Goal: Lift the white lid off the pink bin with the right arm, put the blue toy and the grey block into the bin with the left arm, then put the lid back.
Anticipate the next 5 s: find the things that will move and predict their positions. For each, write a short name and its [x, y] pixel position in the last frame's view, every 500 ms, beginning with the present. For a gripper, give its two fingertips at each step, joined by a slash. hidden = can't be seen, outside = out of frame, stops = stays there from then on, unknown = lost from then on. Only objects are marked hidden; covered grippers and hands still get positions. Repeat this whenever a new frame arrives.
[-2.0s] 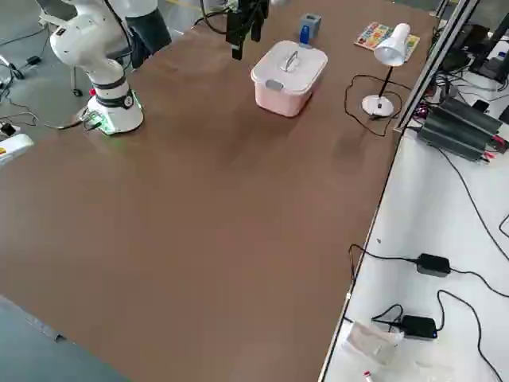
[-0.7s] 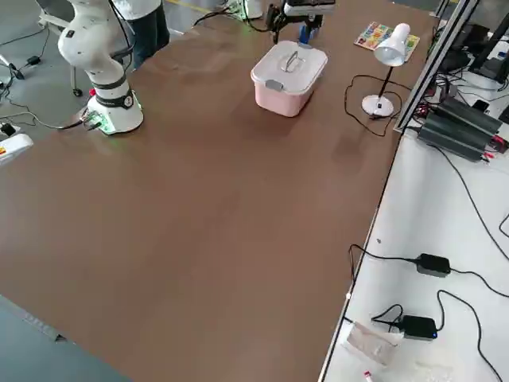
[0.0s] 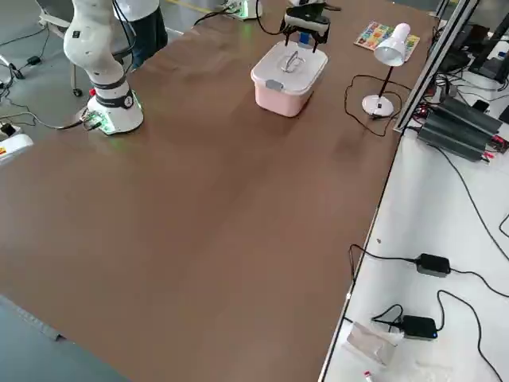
white lid with grey handle: [289, 66] [289, 66] [289, 66] [289, 66] [289, 66] [289, 65] [289, 64] [288, 62] [286, 60] [285, 68] [284, 76]
blue toy: [305, 35] hidden hidden hidden hidden hidden [326, 16] [330, 10] [334, 4] hidden hidden
robot's left gripper: outside [321, 9]/[326, 1] [309, 23]/[314, 16] [305, 32]/[310, 24] [301, 36]/[305, 29] [306, 34]/[308, 29] [325, 17]/[326, 11] outside outside [317, 35]/[314, 30] [312, 48]/[308, 42]
robot's right gripper: [288, 45]/[313, 51] [288, 48]/[311, 55] [286, 52]/[306, 59] [286, 54]/[302, 60] [287, 57]/[296, 61] [291, 59]/[293, 59] [291, 56]/[293, 57] [292, 46]/[294, 47] [290, 51]/[292, 52] [288, 66]/[290, 67] [288, 67]/[290, 68]

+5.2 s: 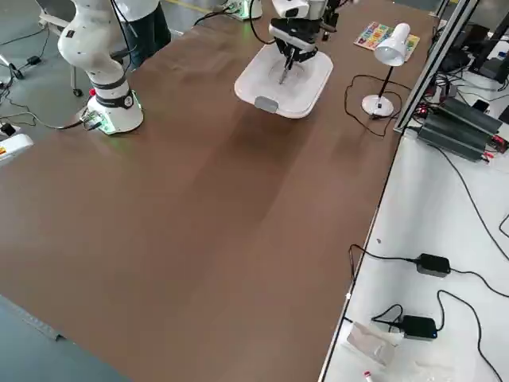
robot's left gripper: [326, 38]/[318, 30] outside outside [338, 3]/outside [320, 19]/[321, 10] [310, 26]/[311, 16] [309, 25]/[309, 21] [314, 24]/[315, 21] [341, 5]/[341, 2] outside [325, 14]/[323, 11]

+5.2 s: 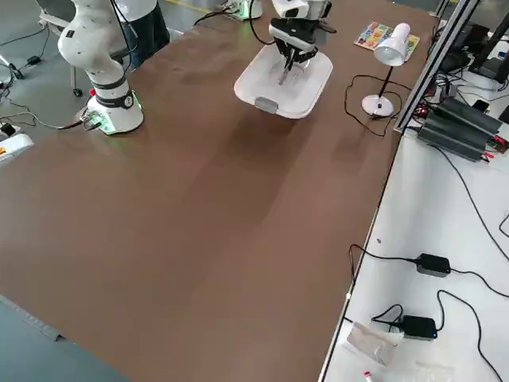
white lid with grey handle: [284, 80] [284, 80] [285, 78] [290, 68] [294, 64] [295, 65] [294, 67] [293, 68] stops
robot's left gripper: [319, 24]/[317, 22] [304, 49]/[302, 46] [330, 34]/[323, 28] outside outside outside stops
robot's right gripper: [287, 67]/[289, 68] [288, 67]/[289, 68] [288, 67]/[289, 68] [291, 57]/[293, 58] [299, 57]/[301, 57] [298, 56]/[299, 56] [296, 60]/[298, 61] stops

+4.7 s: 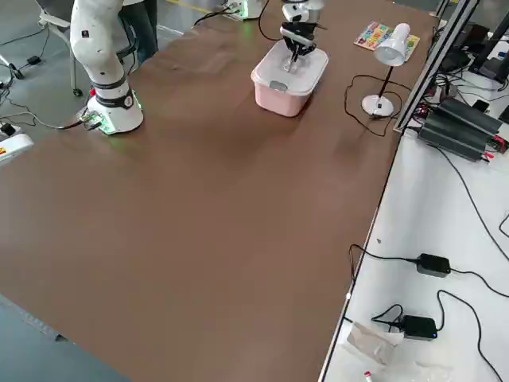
robot's right gripper: [294, 59]/[295, 60] [293, 59]/[294, 60] [292, 59]/[293, 60] [292, 59]/[293, 60] [288, 60]/[292, 62] [279, 55]/[297, 65] [281, 54]/[300, 64] [290, 48]/[310, 58] [284, 39]/[309, 45] [261, 43]/[287, 41] [233, 60]/[254, 48]

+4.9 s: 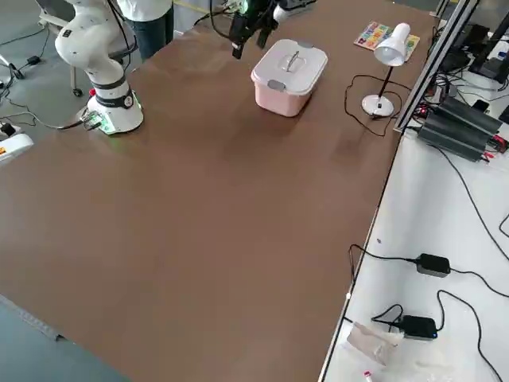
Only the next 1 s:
robot's right gripper: [240, 56]/[262, 47] [224, 65]/[245, 51] [225, 62]/[246, 48]

